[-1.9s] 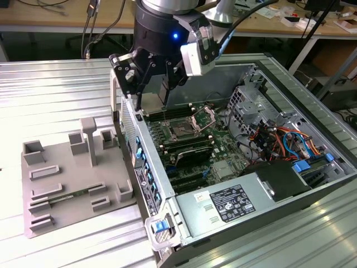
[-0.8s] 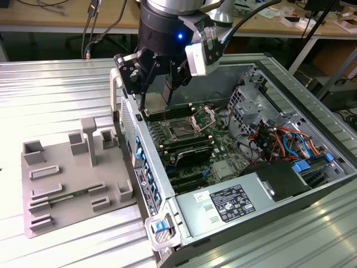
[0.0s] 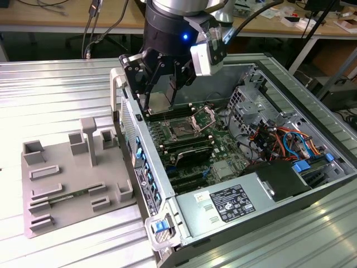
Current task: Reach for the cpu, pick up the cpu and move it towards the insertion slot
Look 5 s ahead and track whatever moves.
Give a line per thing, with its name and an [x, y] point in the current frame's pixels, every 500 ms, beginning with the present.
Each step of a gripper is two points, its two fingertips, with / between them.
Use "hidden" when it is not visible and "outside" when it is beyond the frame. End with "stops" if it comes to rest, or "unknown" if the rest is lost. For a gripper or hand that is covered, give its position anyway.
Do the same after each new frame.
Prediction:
square silver CPU: [158, 103] [160, 103] [162, 103] [164, 103] [165, 104] [166, 104] [167, 105] [168, 105] [168, 105] stops
gripper: [169, 100]/[147, 105] [170, 100]/[149, 105] [172, 100]/[151, 105] [173, 100]/[152, 105] [174, 101]/[153, 105] [175, 101]/[155, 105] [176, 102]/[156, 106] [177, 102]/[156, 106] stops

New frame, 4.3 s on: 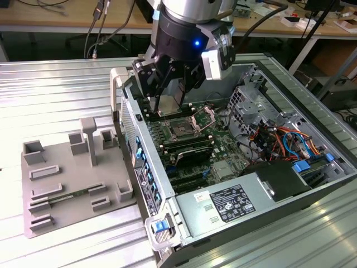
square silver CPU: [168, 106] [170, 106] [172, 106] [174, 107] [175, 107] [177, 107] [179, 108] [181, 108] [182, 108] [184, 108] [185, 109]
gripper: [177, 103]/[156, 107] [177, 104]/[157, 108] [180, 104]/[160, 108] [182, 104]/[163, 108] [184, 104]/[165, 108] [186, 104]/[167, 108] [188, 104]/[169, 109] [189, 105]/[170, 109] [190, 105]/[171, 109] [191, 105]/[173, 109] [192, 106]/[174, 110]

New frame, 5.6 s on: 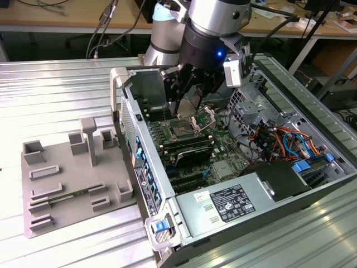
square silver CPU: [186, 109] [187, 109] [189, 110] [190, 110] [191, 111] [193, 111] [195, 111] [197, 112] [199, 112] [200, 112] [202, 112]
gripper: [194, 106]/[175, 110] [194, 106]/[176, 111] [196, 107]/[177, 111] [196, 107]/[179, 111] [198, 108]/[180, 112] [199, 108]/[182, 112] [201, 109]/[184, 113] [203, 109]/[186, 113] [205, 109]/[188, 113] [206, 110]/[189, 113] [207, 110]/[191, 114]

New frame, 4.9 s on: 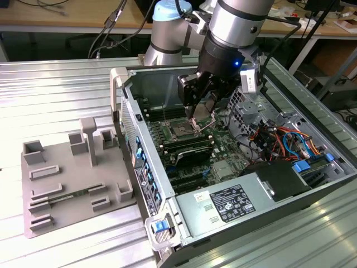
square silver CPU: [201, 112] [203, 112] [204, 112] [206, 113] [207, 113] [209, 113] [210, 113] [212, 114] [213, 114] stops
gripper: [207, 110]/[191, 114] [209, 110]/[192, 114] [210, 110]/[193, 114] [211, 110]/[195, 114] [213, 111]/[196, 114] [214, 111]/[198, 115] [215, 111]/[200, 115] [217, 111]/[201, 115] [218, 112]/[203, 115] stops

